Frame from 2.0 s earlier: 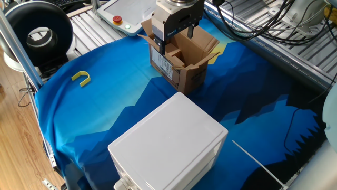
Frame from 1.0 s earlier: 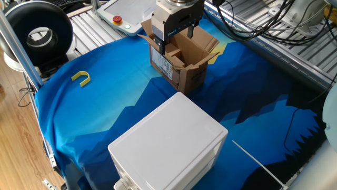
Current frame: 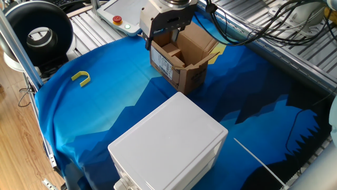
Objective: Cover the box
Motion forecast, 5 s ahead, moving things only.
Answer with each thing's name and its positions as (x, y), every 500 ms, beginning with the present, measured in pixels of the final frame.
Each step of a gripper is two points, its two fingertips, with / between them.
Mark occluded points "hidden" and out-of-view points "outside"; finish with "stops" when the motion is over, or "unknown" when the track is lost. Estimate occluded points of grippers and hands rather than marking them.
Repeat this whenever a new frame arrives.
gripper: (160, 45)/(162, 44) (160, 45)/(161, 44) (166, 42)/(168, 42) (173, 40)/(175, 39) (177, 39)/(179, 38) (176, 38)/(178, 37) (175, 38)/(177, 37) (175, 44)/(176, 43) (175, 45)/(177, 44) (173, 39)/(175, 39) (161, 20)/(163, 20)

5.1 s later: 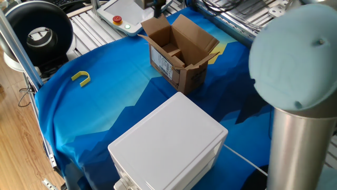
gripper: (156, 17)/(157, 16) (152, 15)/(154, 14) (154, 14)/(156, 13) (148, 6)/(150, 6) outside outside (137, 1)/outside (137, 5)/(139, 4) (139, 11)/(140, 10) (142, 15)/(143, 15) (136, 8)/(138, 7)

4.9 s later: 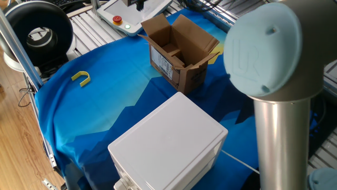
gripper: (138, 9)/(139, 9) (135, 10)/(137, 10) (147, 19)/(148, 18) (149, 20)/(150, 20) (149, 22)/(151, 22) (156, 26)/(157, 26) (161, 32)/(163, 31) (163, 34)/(164, 33) (165, 36)/(167, 35) (163, 36)/(164, 35) (155, 37)/(156, 36)

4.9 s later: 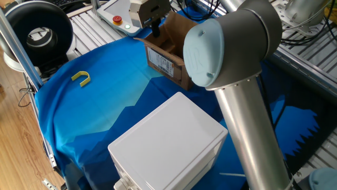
gripper: (157, 37)/(158, 36) (154, 37)/(156, 36) (156, 37)/(157, 36) (158, 33)/(159, 33) (170, 28)/(171, 28) (170, 30)/(172, 29) (177, 31)/(178, 30) (173, 28)/(174, 28) (171, 27)/(173, 27) (195, 34)/(196, 33) (220, 41)/(221, 40)

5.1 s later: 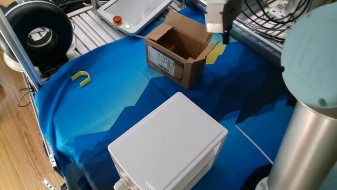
gripper: (224, 43)/(225, 42) (225, 49)/(226, 48) (210, 48)/(211, 47) (190, 40)/(191, 39) (173, 35)/(175, 34) (180, 31)/(181, 30) (206, 40)/(207, 39) (203, 47)/(204, 46) (187, 44)/(188, 43) (184, 48)/(185, 47) (191, 52)/(192, 51)

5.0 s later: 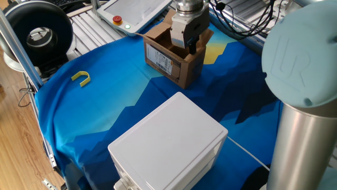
gripper: (192, 53)/(193, 52) (193, 55)/(194, 54) (191, 55)/(192, 54) (182, 41)/(183, 40) (164, 29)/(165, 28) (152, 27)/(153, 26) (154, 31)/(155, 30) (154, 30)/(155, 30) (157, 34)/(158, 33) (159, 35)/(160, 34) (154, 32)/(155, 31)

